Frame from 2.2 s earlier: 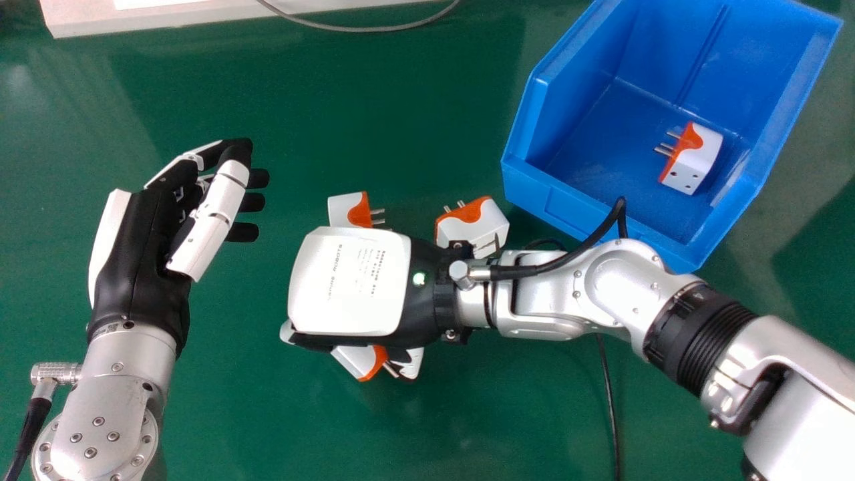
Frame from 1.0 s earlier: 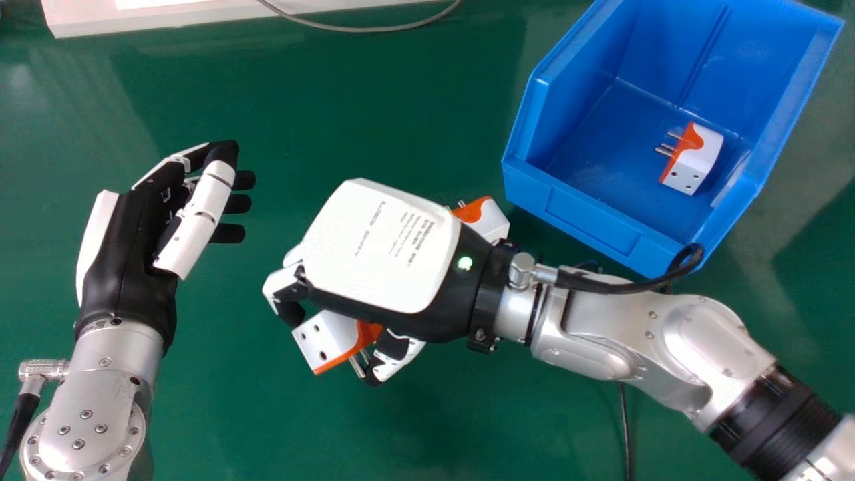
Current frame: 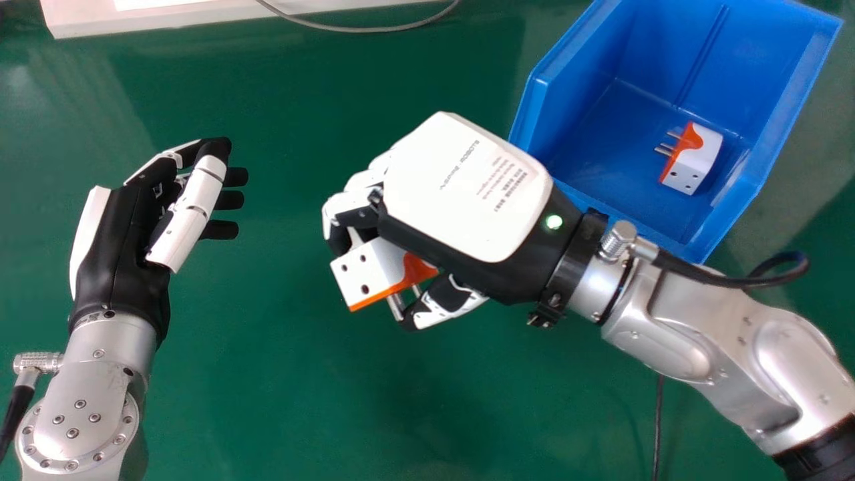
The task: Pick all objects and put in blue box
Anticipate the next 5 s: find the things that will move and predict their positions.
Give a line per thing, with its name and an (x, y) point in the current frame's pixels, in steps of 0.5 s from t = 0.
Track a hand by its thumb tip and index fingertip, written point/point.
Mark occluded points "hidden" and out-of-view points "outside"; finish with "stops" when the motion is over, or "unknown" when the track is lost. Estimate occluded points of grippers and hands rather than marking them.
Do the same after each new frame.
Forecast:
white and orange plug adapter: (383, 269) (418, 232) (521, 171) (605, 130) (659, 100) (658, 86) (647, 85) (644, 94) (643, 111) (641, 128) (638, 133)
white and orange plug adapter: (689, 158) (689, 158) hidden (689, 154) (690, 146) (687, 130) (683, 121) (682, 120) (682, 120) (682, 119) hidden
blue plastic bin: (671, 123) (671, 123) (671, 123) (671, 121) (673, 110) (668, 92) (663, 83) stops
right robot hand: (406, 323)/(342, 249) (437, 289)/(379, 208) (526, 232)/(490, 138) (605, 188)/(582, 96) (659, 153)/(646, 67) (662, 138)/(649, 54) (652, 136)/(642, 51) (644, 140)/(639, 46) (635, 146)/(631, 29) (626, 151)/(623, 13) (603, 173)/(601, 3)

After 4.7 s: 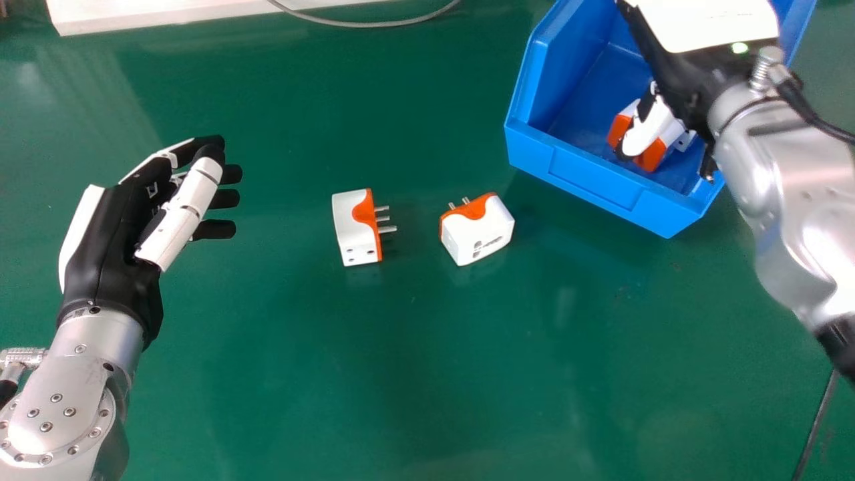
white and orange plug adapter: (640, 135) (637, 132) (640, 134) (642, 135) (641, 139) (634, 144) (627, 150) (624, 152) (618, 159) (604, 177) (615, 176)
white and orange plug adapter: (472, 231) (472, 231) (472, 231) (472, 231) (469, 230) (464, 226) (458, 222) (454, 219) stops
white and orange plug adapter: (683, 119) hidden hidden hidden (682, 122) (681, 130) (679, 138) (681, 138) (678, 141) (659, 168) (664, 168)
blue plastic bin: (664, 81) (661, 83) (661, 83) (661, 83) (661, 84) (661, 87) (661, 90) (660, 91) (656, 94) (652, 103) (654, 104)
left robot hand: (212, 150)/(220, 142) (206, 162)/(210, 152) (214, 182)/(215, 167) (222, 203)/(220, 182) (228, 216)/(224, 192) (230, 220)/(226, 194) (233, 223)/(228, 197) (234, 219)/(230, 193) (235, 210)/(232, 185) stops
right robot hand: (623, 154)/(620, 7) (590, 186)/(588, 1) (555, 218)/(539, 46) (520, 249)/(490, 91) (495, 263)/(455, 120) (488, 249)/(440, 127) (481, 235)/(424, 134) (472, 238)/(413, 148) (464, 251)/(407, 165) (469, 250)/(413, 165) (481, 254)/(423, 158)

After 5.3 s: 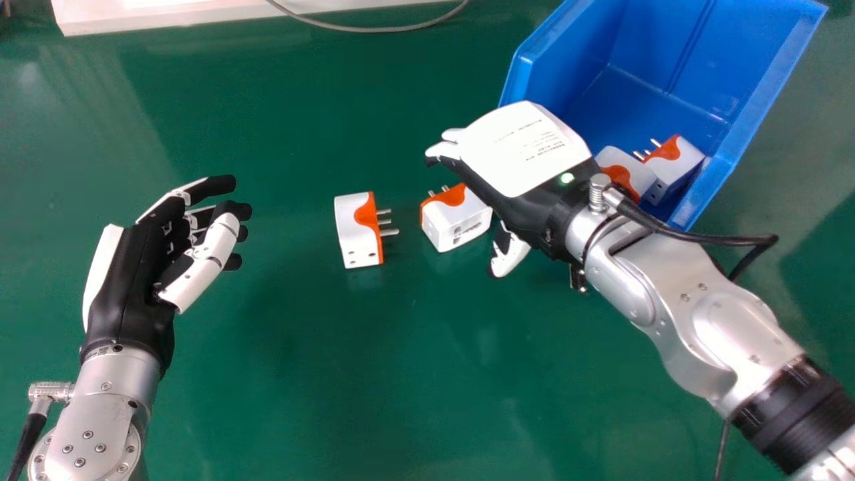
left robot hand: (235, 207)/(231, 182) (232, 208)/(228, 183) (234, 205)/(231, 180) (236, 201)/(233, 177) (236, 195)/(235, 172) (239, 195)/(238, 172) (240, 195)/(239, 174) stops
right robot hand: (493, 271)/(427, 160) (561, 211)/(504, 91) (531, 244)/(476, 98) (500, 277)/(448, 105) (461, 303)/(399, 140) (436, 283)/(381, 143) (433, 285)/(366, 134) (437, 281)/(347, 150) (449, 265)/(371, 158) (449, 265)/(373, 162) (449, 265)/(376, 169)

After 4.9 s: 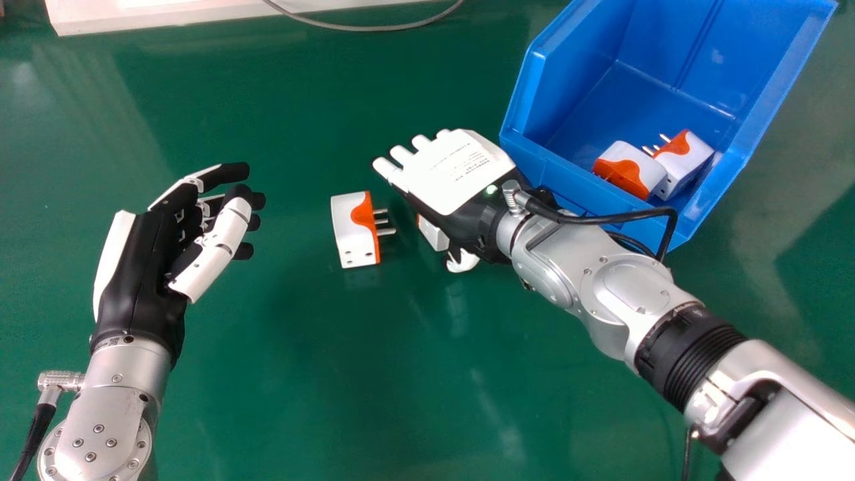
white and orange plug adapter: (452, 215) (452, 215) (462, 226) (466, 235) (462, 233) (457, 231) (452, 237) (457, 231) (489, 188) (577, 96) (608, 91)
right robot hand: (449, 265)/(374, 166) (450, 265)/(385, 183) (453, 269)/(422, 216) (462, 283)/(429, 220) (456, 283)/(424, 217) (450, 282)/(418, 214) (446, 289)/(415, 217) (450, 285)/(422, 207) (476, 247)/(449, 159) (550, 152)/(541, 56) (587, 143)/(579, 53)

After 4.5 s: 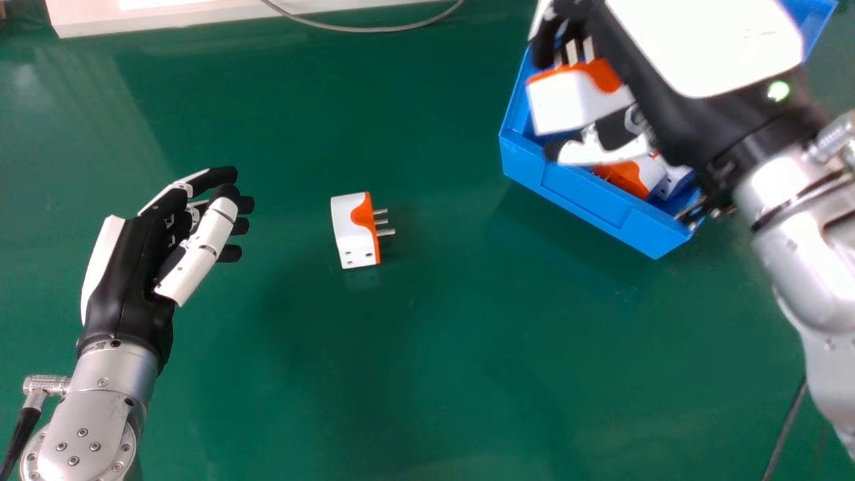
white and orange plug adapter: (577, 96) (608, 91) (639, 86) (669, 81) (669, 95) (643, 74) (630, 64) stops
blue plastic bin: (667, 103) (667, 97) stops
left robot hand: (230, 190)/(232, 174) (232, 190)/(234, 173) (234, 190)/(235, 173) (236, 190)/(236, 172) (236, 189)/(238, 172) (236, 188)/(238, 172) (236, 189)/(237, 173) (235, 189)/(237, 173) (238, 190)/(240, 174) (244, 190)/(246, 175) (247, 183)/(248, 170)
right robot hand: (550, 152)/(541, 56) (587, 143)/(579, 53) (623, 133)/(618, 50) (659, 123)/(656, 47) (656, 138)/(659, 63) (635, 140)/(646, 24) (611, 167)/(617, 22) (588, 215)/(582, 55) (538, 261)/(519, 91) (472, 305)/(445, 136) (417, 314)/(389, 159)

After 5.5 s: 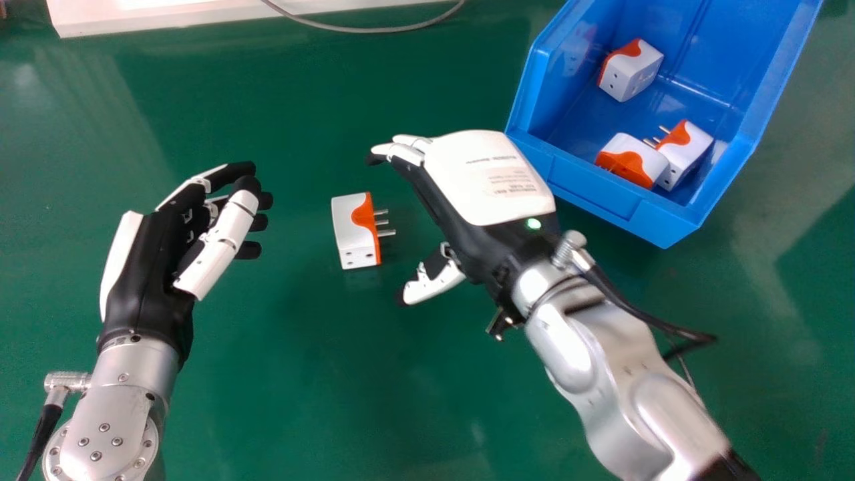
left robot hand: (250, 182)/(251, 168) (250, 184)/(250, 169) (250, 186)/(249, 171) (250, 185)/(249, 171) (250, 184)/(250, 171) (251, 184)/(251, 172) (252, 188)/(255, 176) (255, 184)/(256, 172) (258, 183)/(259, 171) (262, 183)/(264, 171) (271, 183)/(271, 170)
right robot hand: (403, 297)/(369, 159) (399, 289)/(355, 161) (393, 277)/(341, 158) (385, 274)/(335, 167) (378, 273)/(328, 177) (373, 279)/(319, 184) (375, 285)/(321, 191) (389, 285)/(338, 191) (394, 286)/(346, 197) (393, 288)/(346, 199) (386, 292)/(339, 199)

